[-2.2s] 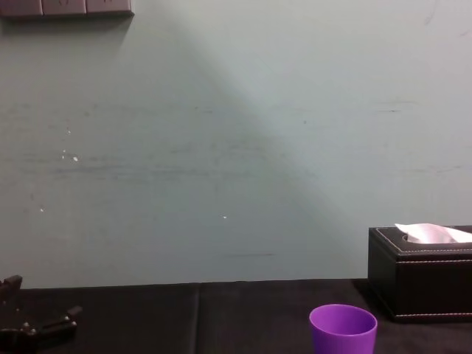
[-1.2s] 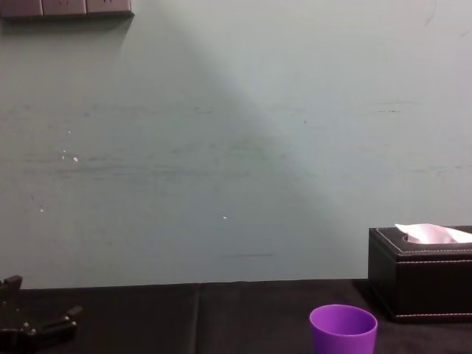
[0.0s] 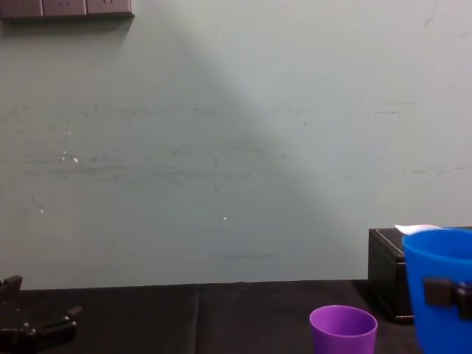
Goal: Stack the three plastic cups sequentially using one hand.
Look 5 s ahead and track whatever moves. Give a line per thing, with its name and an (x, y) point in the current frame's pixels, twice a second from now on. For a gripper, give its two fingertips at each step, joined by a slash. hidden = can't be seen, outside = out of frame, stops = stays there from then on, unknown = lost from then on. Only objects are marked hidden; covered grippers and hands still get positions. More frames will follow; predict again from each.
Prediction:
blue plastic cup: (451, 292) (389, 254) (355, 259) (343, 273) (346, 289) (346, 309) (342, 328) (341, 337) stops
right gripper: (428, 291)/(456, 263) (363, 251)/(391, 228) (330, 257)/(357, 235) (317, 271)/(345, 248) (321, 288)/(349, 265) (323, 299)/(355, 273) (326, 298)/(365, 269) (337, 294)/(379, 264) (375, 317)/(418, 285) (420, 353)/(468, 325) outside

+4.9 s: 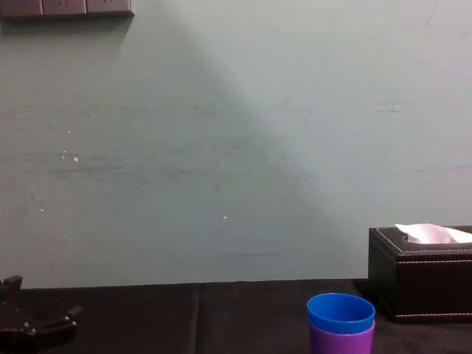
lime green plastic cup: hidden hidden hidden hidden hidden hidden (343, 348) (426, 313) (423, 269) (389, 254) (353, 260)
right gripper: outside outside outside outside outside outside outside (402, 317)/(432, 287) (397, 272)/(426, 246) (363, 256)/(391, 233) (328, 262)/(356, 240)

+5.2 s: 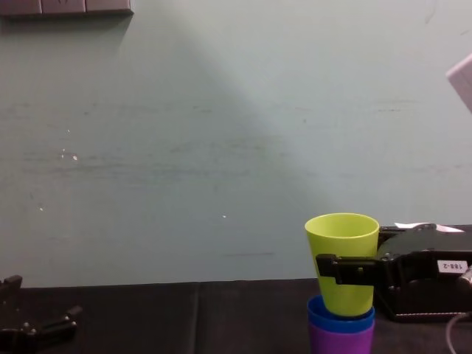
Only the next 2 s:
lime green plastic cup: (344, 263) (340, 269) (340, 274) (340, 288) (341, 323)
right gripper: (319, 265)/(347, 243) (315, 271)/(343, 249) (314, 275)/(343, 252) (318, 273)/(352, 249) (329, 267)/(370, 242)

